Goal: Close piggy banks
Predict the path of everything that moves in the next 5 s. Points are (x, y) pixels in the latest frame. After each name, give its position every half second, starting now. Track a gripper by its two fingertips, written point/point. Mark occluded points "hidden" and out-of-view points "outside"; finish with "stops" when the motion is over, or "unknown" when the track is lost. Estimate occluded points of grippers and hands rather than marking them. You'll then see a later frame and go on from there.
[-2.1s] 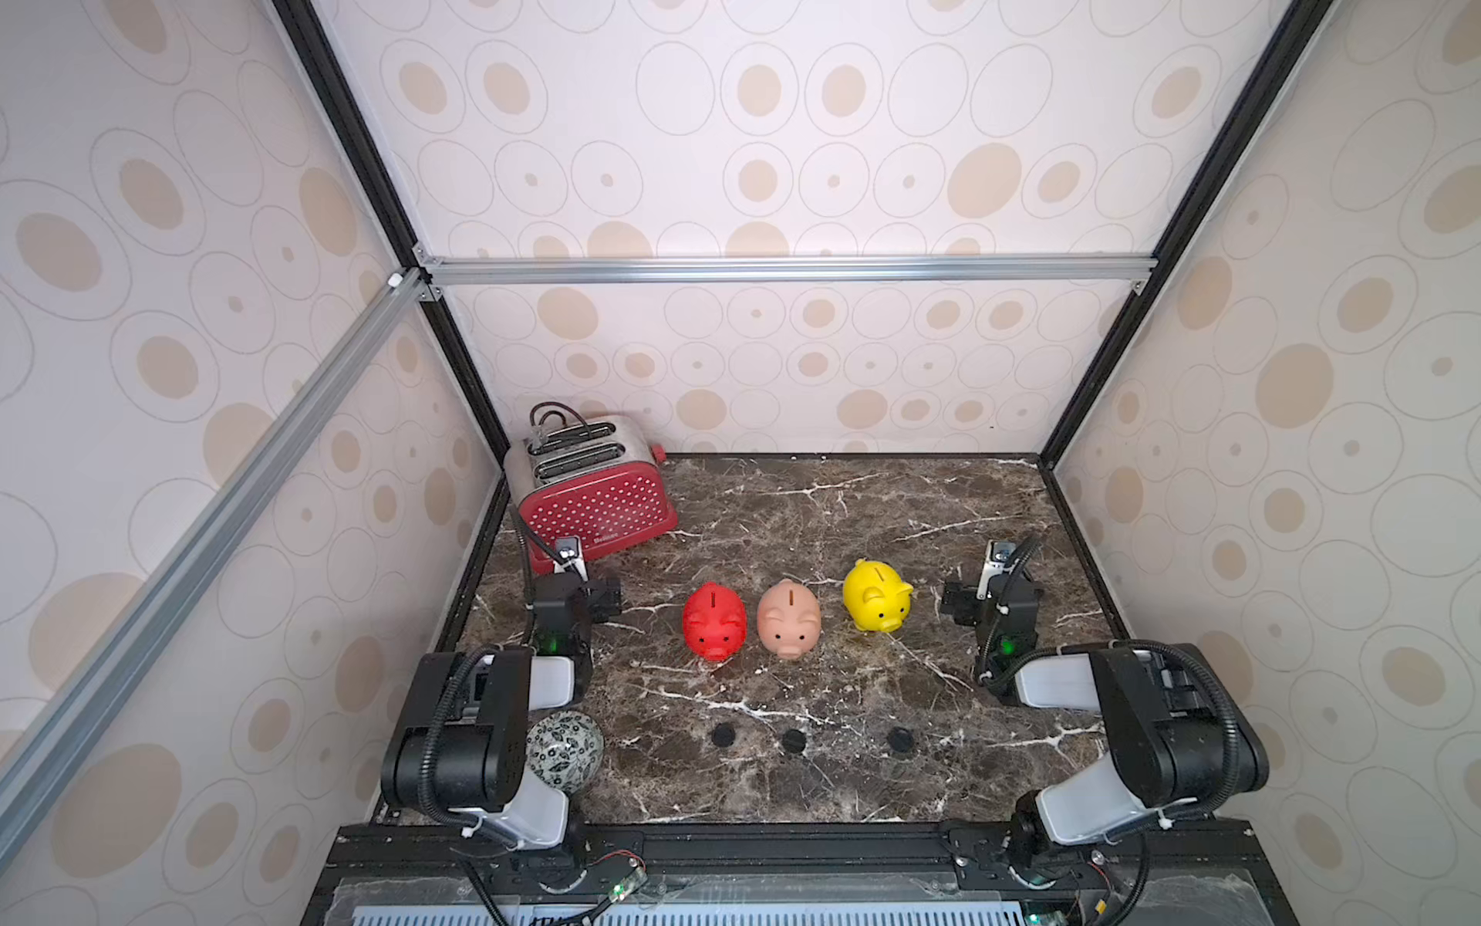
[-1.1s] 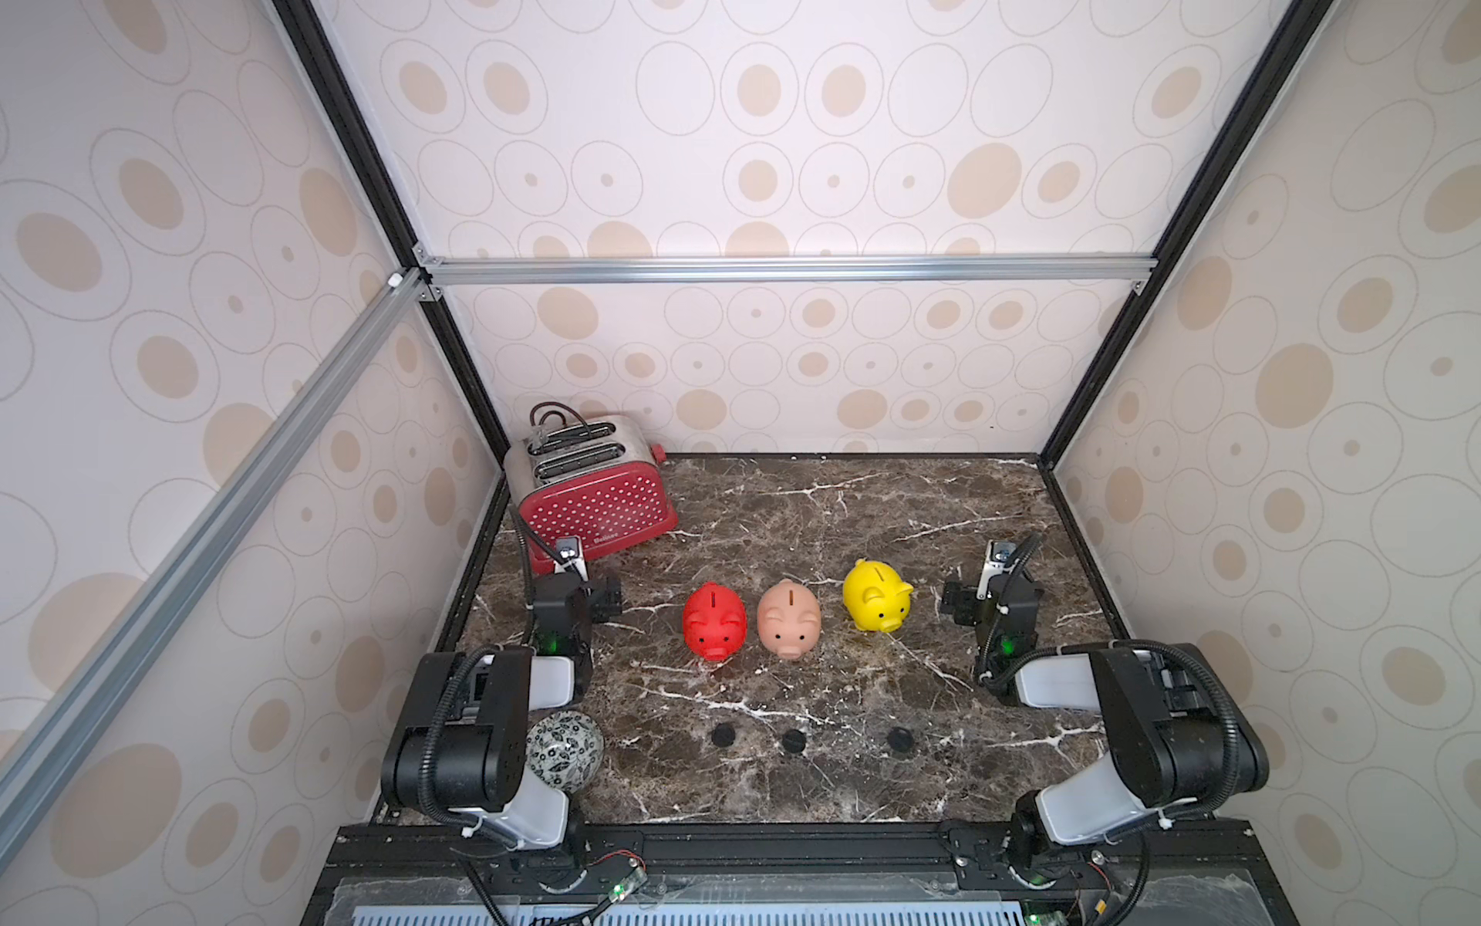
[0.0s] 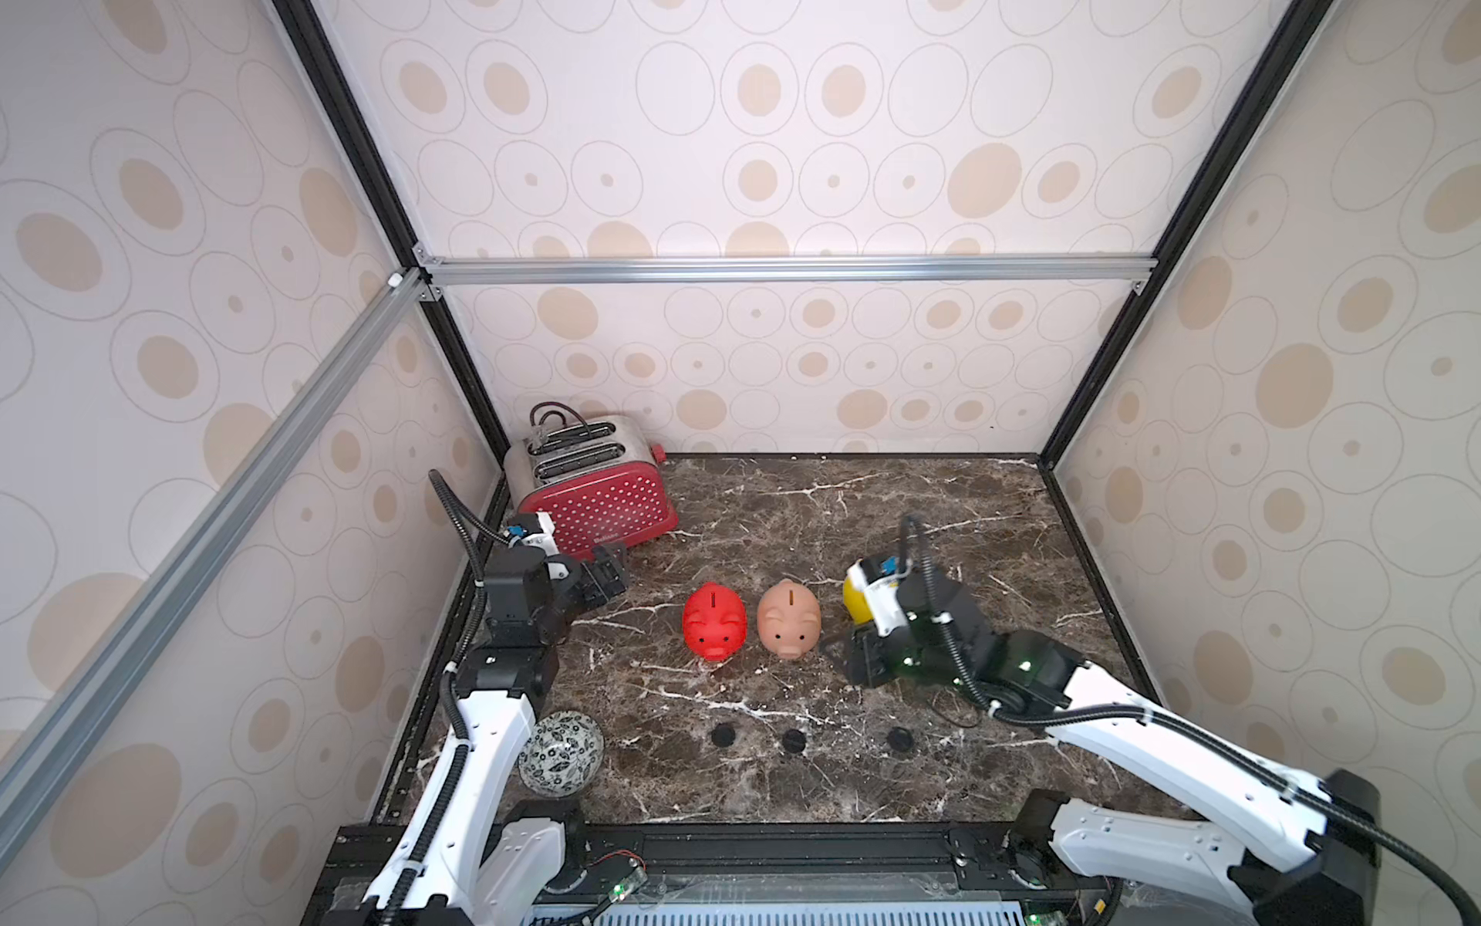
pink piggy bank: (789, 620) (789, 620) (790, 605) (797, 570) (801, 565) stops
robot's left gripper: (570, 570)/(621, 546) (593, 581)/(641, 559) (605, 581)/(651, 560) (635, 587)/(679, 569) (661, 599)/(701, 580) (674, 611)/(710, 592) stops
robot's right gripper: (823, 642)/(851, 632) (754, 702)/(772, 693) (757, 656)/(773, 651) (775, 613)/(802, 611) (745, 611)/(784, 621) (723, 599)/(751, 623) (714, 604)/(737, 628) stops

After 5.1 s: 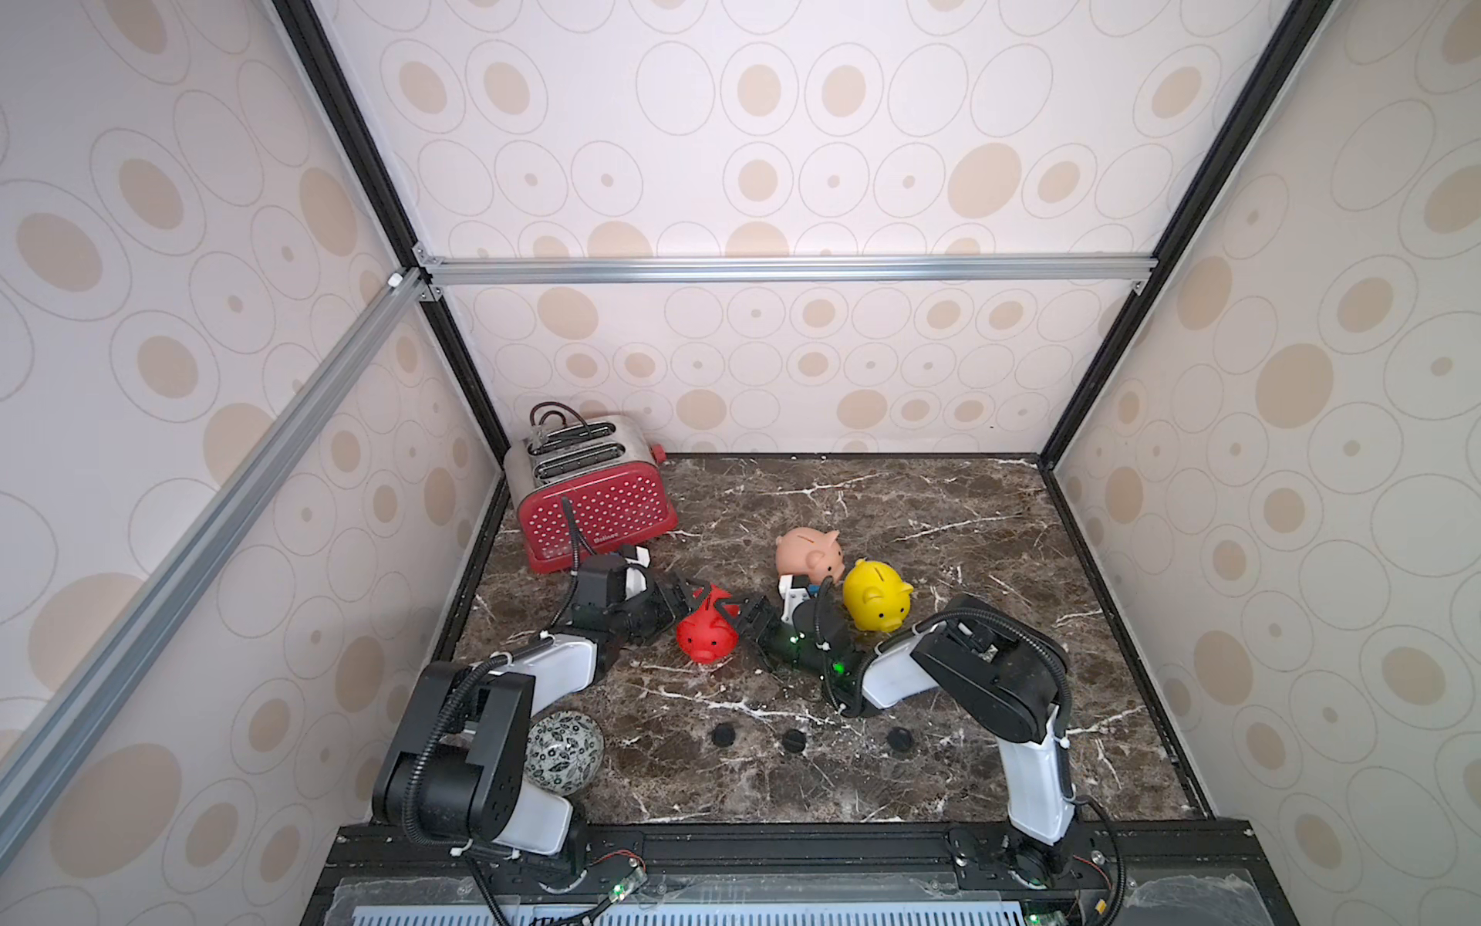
robot's right gripper: (717, 605)/(735, 634) (709, 603)/(724, 632) (705, 605)/(718, 634) (708, 606)/(721, 636) (711, 616)/(724, 645) (717, 621)/(730, 650) (720, 616)/(730, 646) (729, 614)/(736, 642) (716, 656)/(731, 683) (719, 638)/(732, 664) (714, 623)/(721, 654)

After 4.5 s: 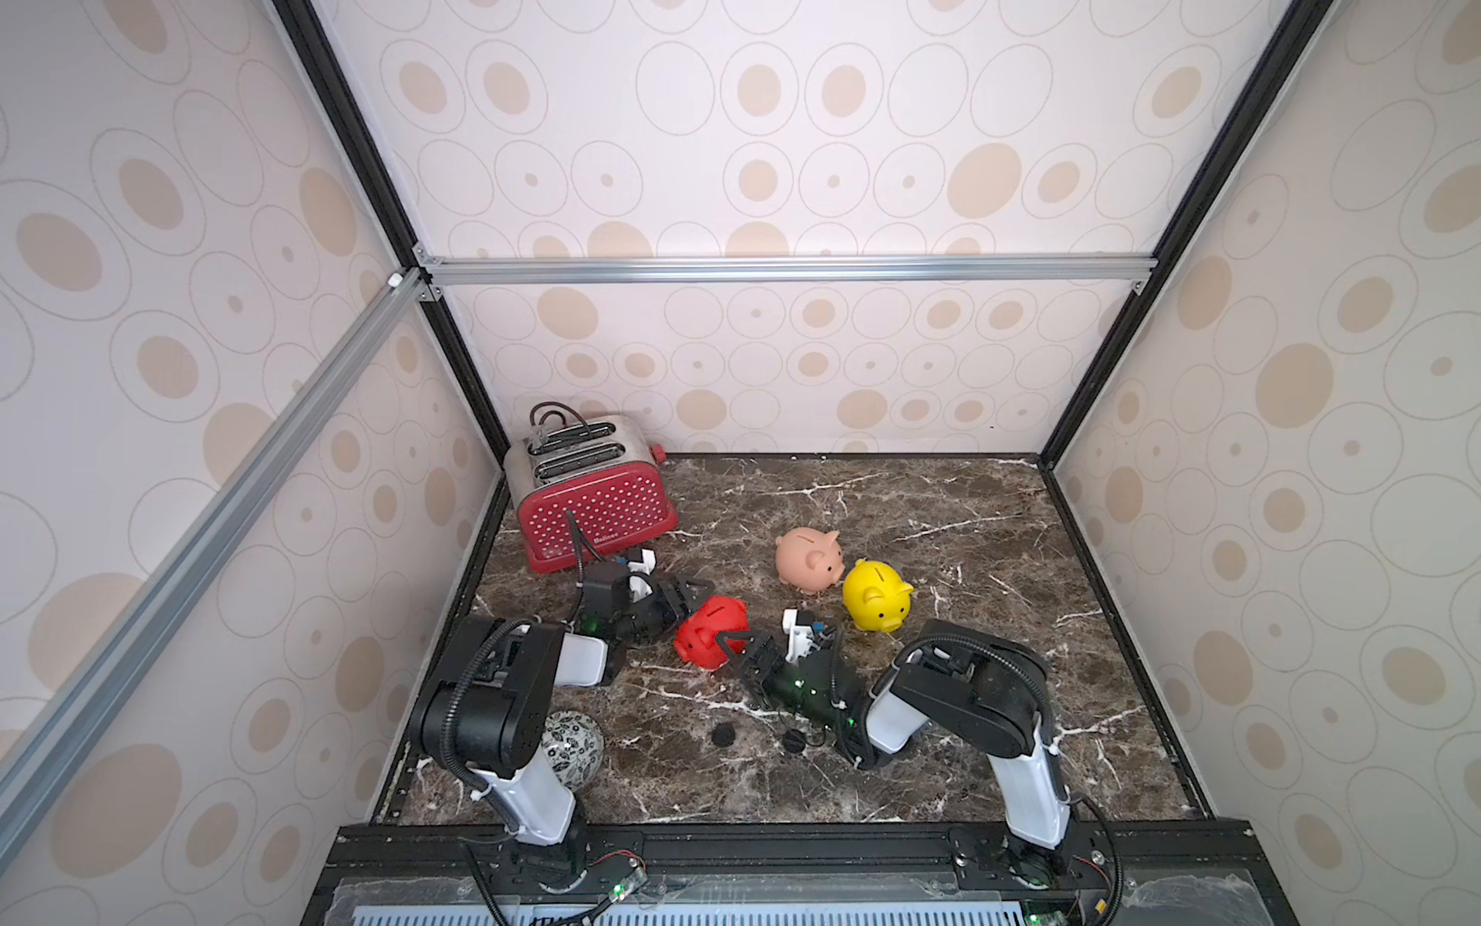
robot's right gripper: (719, 638)/(732, 664) (714, 623)/(721, 654) (715, 612)/(723, 646) (707, 606)/(716, 639) (708, 611)/(721, 643) (712, 612)/(725, 645) (711, 624)/(722, 657) (714, 608)/(722, 637) (728, 632)/(746, 656) (743, 617)/(770, 636) (718, 628)/(744, 649)

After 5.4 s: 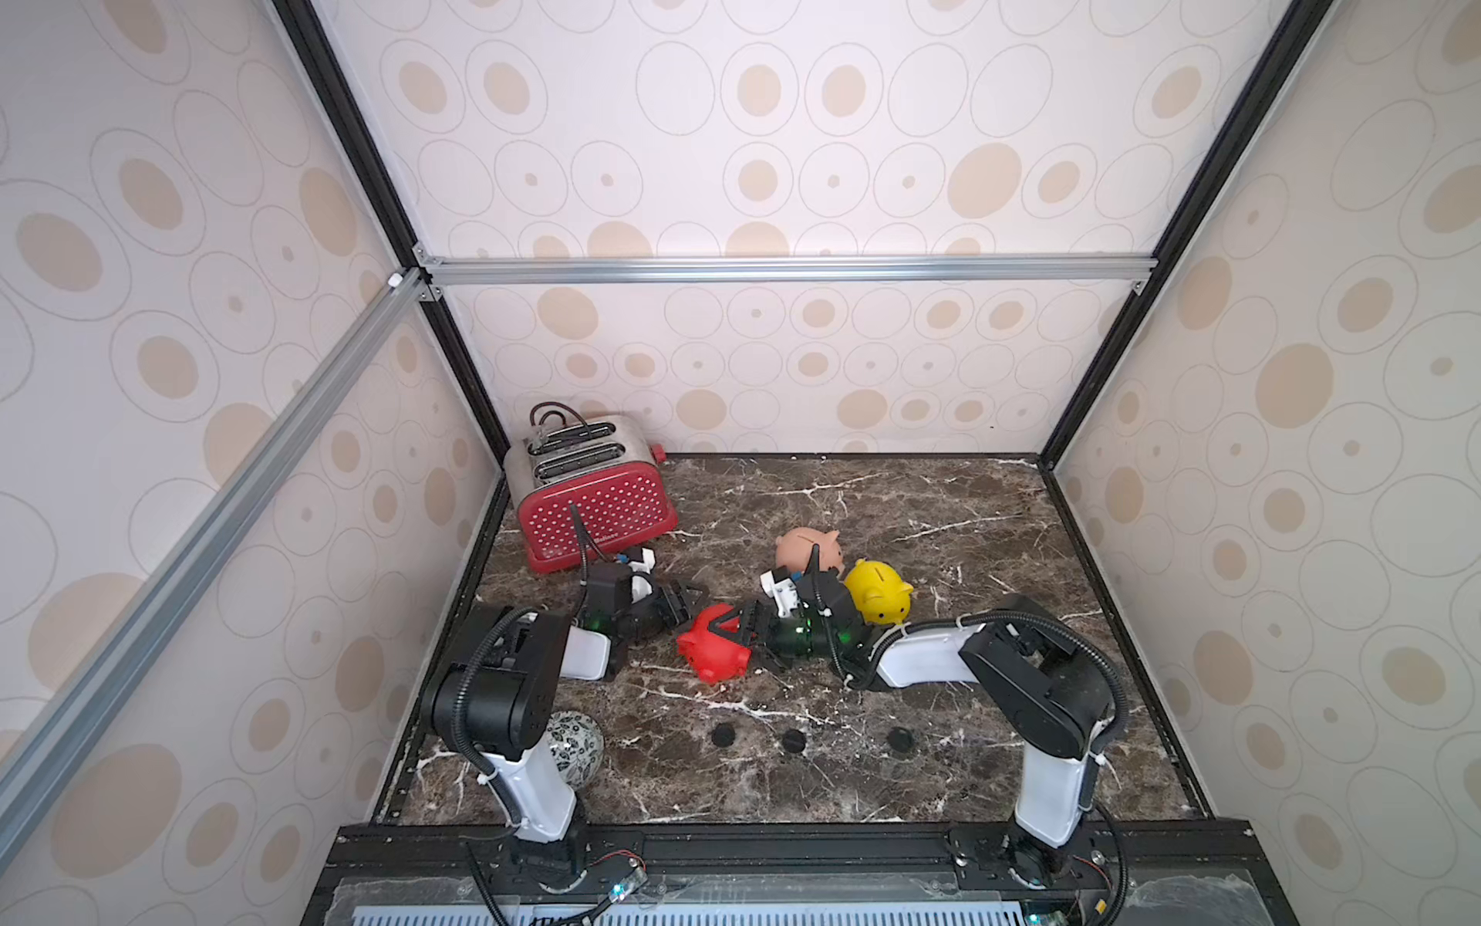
robot's left gripper: (682, 610)/(708, 595) (683, 609)/(708, 593) (683, 607)/(709, 593) (685, 606)/(710, 593) (641, 609)/(673, 590) (631, 652)/(661, 634) (663, 670)/(688, 653) (675, 654)/(699, 636) (673, 628)/(702, 611) (661, 656)/(686, 642) (676, 654)/(697, 641)
robot's right gripper: (710, 628)/(733, 649) (709, 630)/(728, 648) (698, 613)/(719, 629) (693, 620)/(723, 629) (717, 609)/(755, 605) (703, 599)/(736, 592) (706, 621)/(735, 616) (722, 633)/(753, 630) (737, 645)/(775, 636) (745, 660)/(773, 642) (737, 673)/(763, 656)

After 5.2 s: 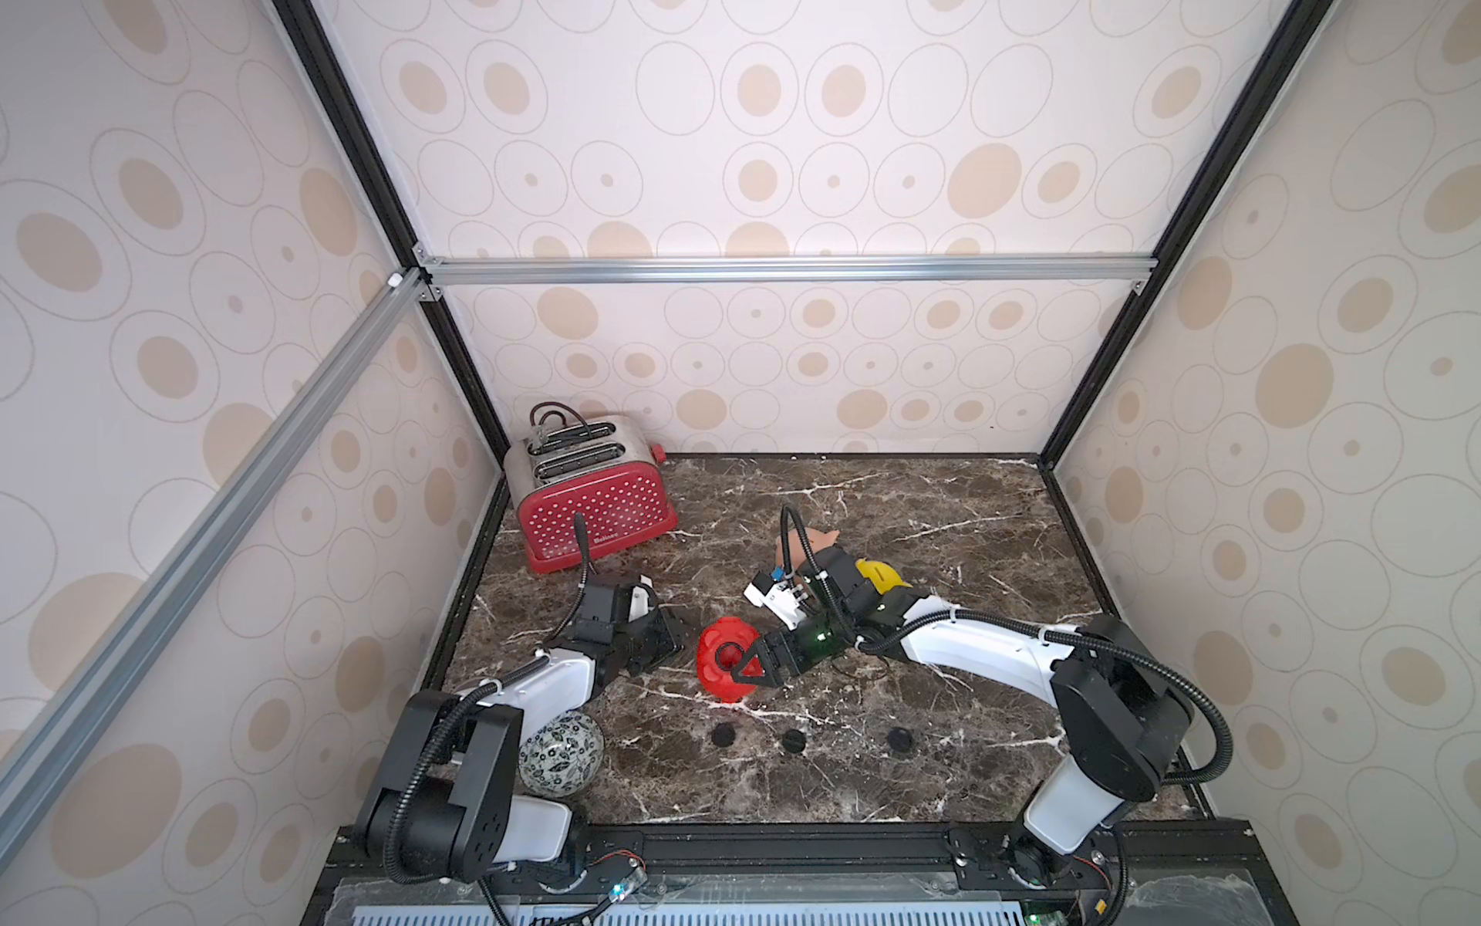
robot's left gripper: (681, 643)/(702, 630) (677, 638)/(700, 623) (628, 601)/(660, 587) (582, 608)/(623, 596) (571, 626)/(615, 618) (553, 633)/(599, 624) (479, 653)/(539, 632) (475, 654)/(536, 632) (477, 653)/(538, 631) (480, 651)/(540, 630) (493, 646)/(553, 627)
robot's right gripper: (734, 677)/(760, 661) (735, 677)/(763, 661) (758, 675)/(787, 657) (744, 704)/(773, 693) (703, 732)/(719, 723) (715, 755)/(726, 743) (717, 748)/(727, 736) (716, 741)/(722, 734) stops

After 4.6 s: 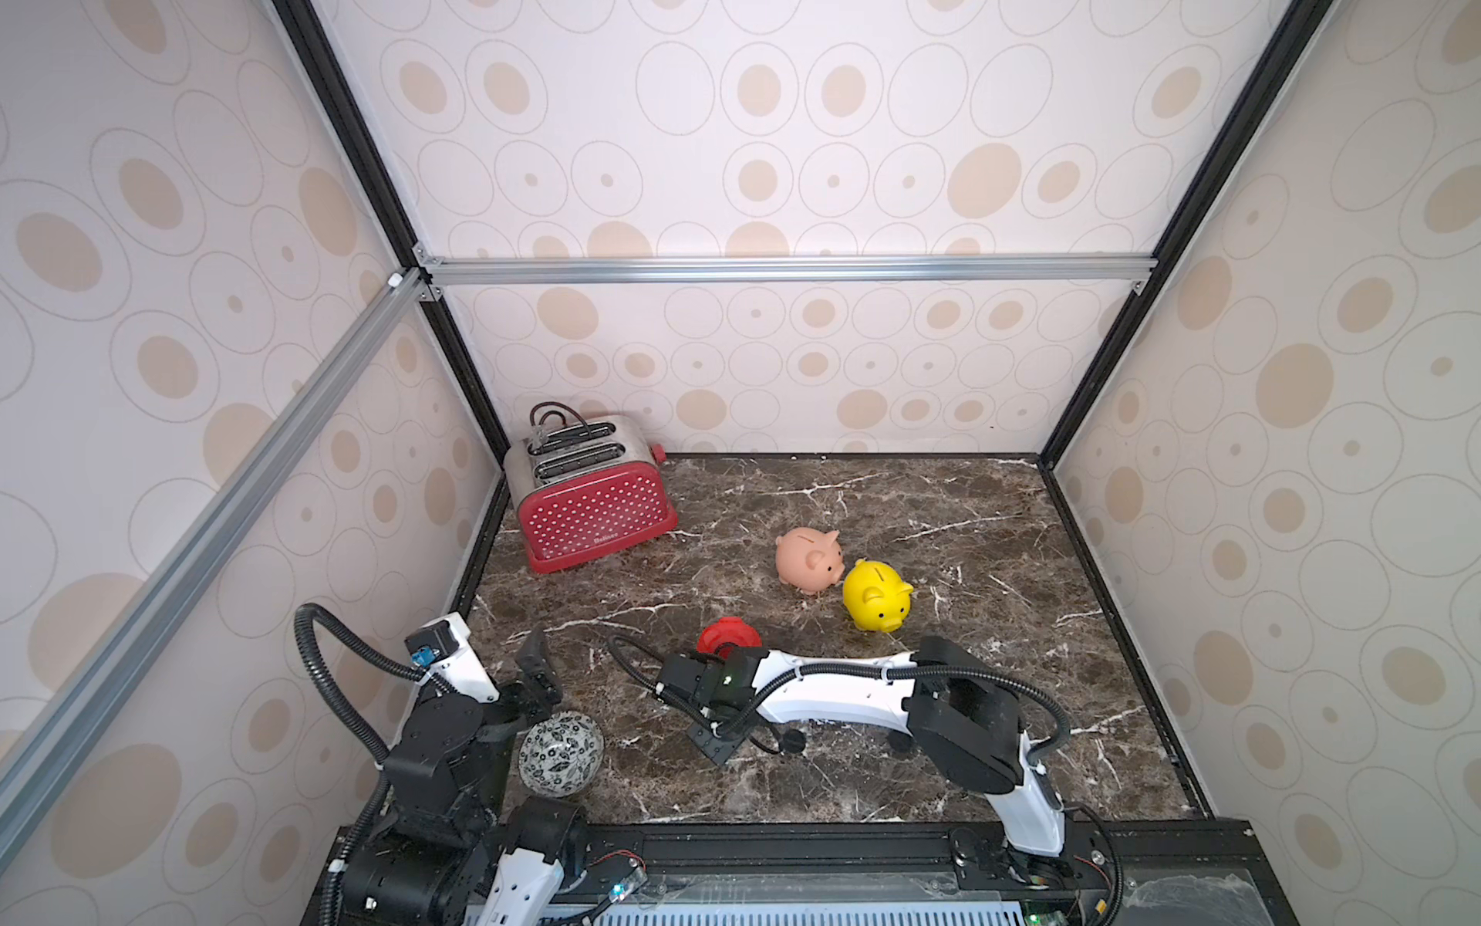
robot's left gripper: (481, 651)/(541, 630) (495, 645)/(555, 626) (537, 625)/(591, 609) (620, 605)/(662, 591) (637, 568)/(676, 553) (647, 577)/(683, 561) stops
robot's right gripper: (720, 734)/(720, 734) (724, 734)/(724, 734) (741, 699)/(741, 699) (773, 659)/(773, 659) (736, 659)/(736, 659) stops

